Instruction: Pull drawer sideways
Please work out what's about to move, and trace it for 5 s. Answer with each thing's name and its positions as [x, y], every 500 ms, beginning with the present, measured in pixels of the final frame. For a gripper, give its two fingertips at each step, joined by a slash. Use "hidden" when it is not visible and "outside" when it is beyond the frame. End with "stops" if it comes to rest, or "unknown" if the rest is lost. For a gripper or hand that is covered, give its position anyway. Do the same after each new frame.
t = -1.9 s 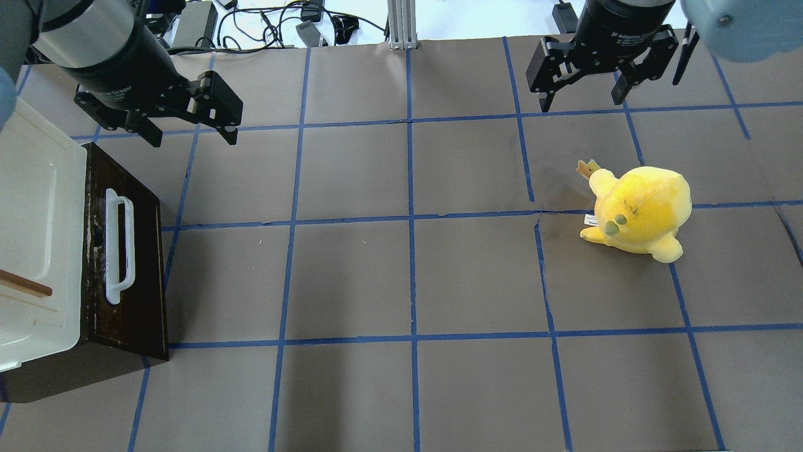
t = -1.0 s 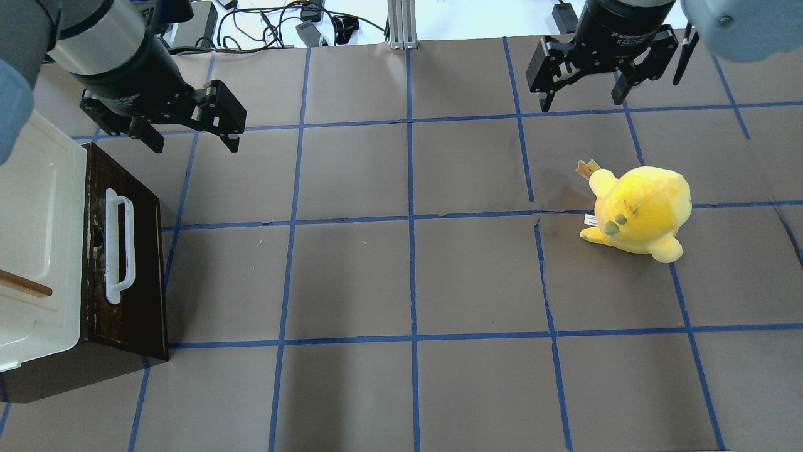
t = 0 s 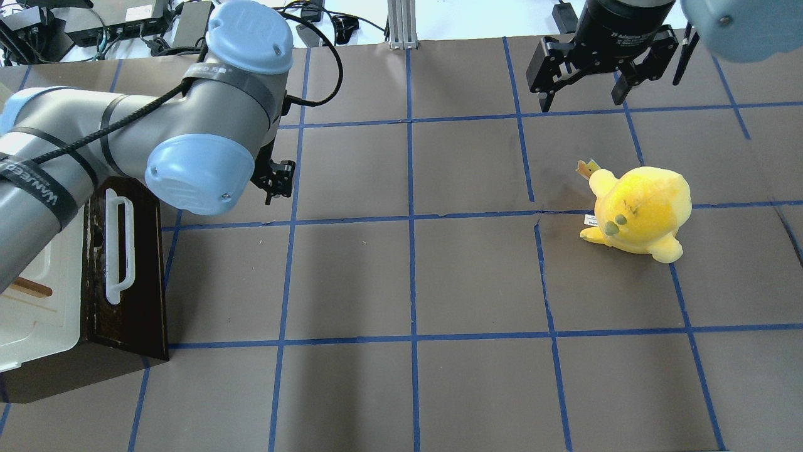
robot's left gripper: [209, 185]/[266, 199] [165, 210]/[218, 232] [135, 211]/[186, 236] [113, 214]/[162, 241] [112, 215]/[157, 243] [115, 216]/[146, 235] [116, 219]/[140, 234] [113, 217]/[135, 232] [111, 218]/[133, 233] [112, 223]/[134, 237] [114, 224]/[131, 236]

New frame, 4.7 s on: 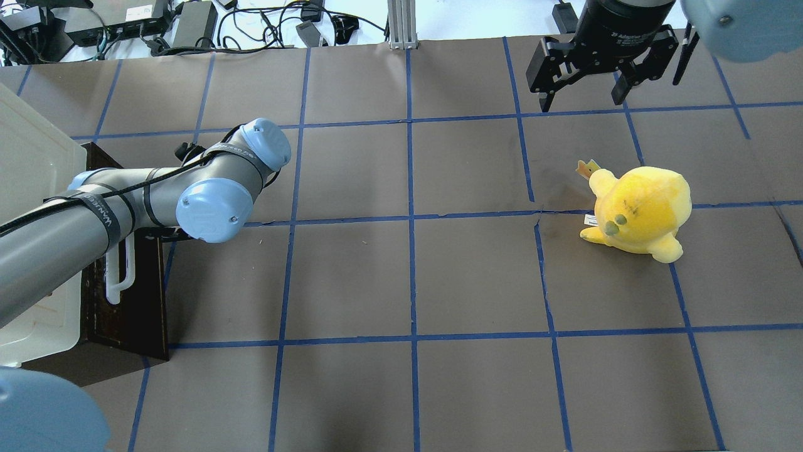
dark wooden drawer with white handle: [108, 246] [108, 246] [108, 246] [111, 246] [114, 245] [120, 244] [129, 243] stops
robot's left gripper: [113, 224]/[133, 237] [115, 225]/[131, 235] [117, 225]/[131, 234] [118, 222]/[132, 231] [125, 222]/[139, 231] [143, 216]/[156, 225] [160, 212]/[174, 222] [166, 211]/[181, 221] [173, 209]/[188, 219] [176, 209]/[191, 219] [172, 205]/[197, 222]

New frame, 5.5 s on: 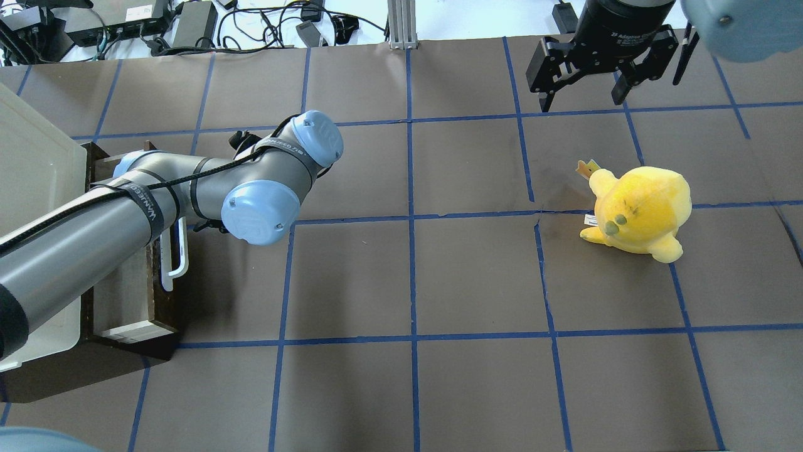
robot's left gripper: [169, 208]/[195, 225] [168, 212]/[192, 228] [171, 215]/[188, 227] [172, 216]/[187, 226] [174, 216]/[186, 224] [175, 214]/[187, 222] [178, 212]/[190, 220] [182, 208]/[194, 216] [184, 208]/[197, 216] [184, 198]/[216, 219] [246, 178]/[295, 199]

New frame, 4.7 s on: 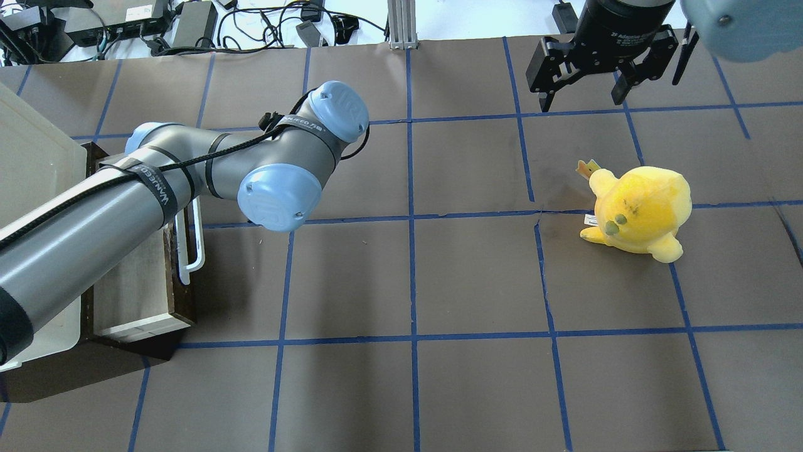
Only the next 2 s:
robot's left gripper: [203, 192]/[244, 217] [261, 160]/[318, 177] [202, 134]/[271, 143] [162, 123]/[226, 129] [169, 120]/[231, 126]

